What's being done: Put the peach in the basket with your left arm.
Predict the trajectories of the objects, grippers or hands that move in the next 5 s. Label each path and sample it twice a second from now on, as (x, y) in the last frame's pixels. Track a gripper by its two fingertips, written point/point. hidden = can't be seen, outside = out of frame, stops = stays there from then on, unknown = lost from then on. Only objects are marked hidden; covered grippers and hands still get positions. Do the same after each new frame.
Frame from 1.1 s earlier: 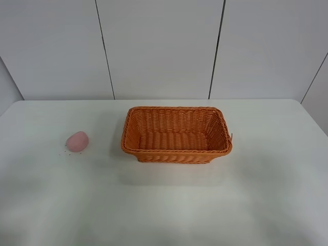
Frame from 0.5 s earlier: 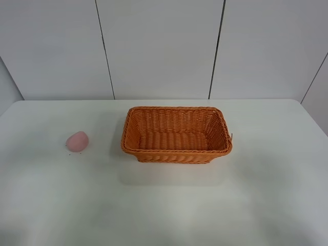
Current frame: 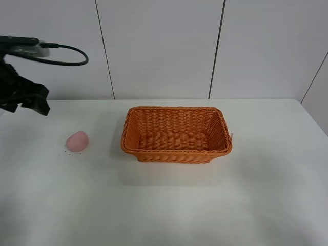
pink peach: (77, 142) (77, 142) (77, 142) (67, 123) (71, 96) (119, 106) (175, 136) (174, 143) stops
black robot gripper: (13, 112)/(46, 115) (66, 125)/(89, 125) (67, 140)/(88, 141) (62, 121)/(71, 125) (66, 92)/(75, 97) (114, 103)/(122, 107) (172, 133)/(178, 137) (160, 133)/(183, 142) (129, 100)/(153, 107) (83, 83)/(107, 85) (63, 89)/(87, 89)

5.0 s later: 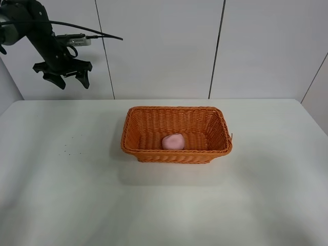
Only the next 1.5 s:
black robot gripper: (63, 89)/(87, 89) (40, 72)/(69, 71) outside outside

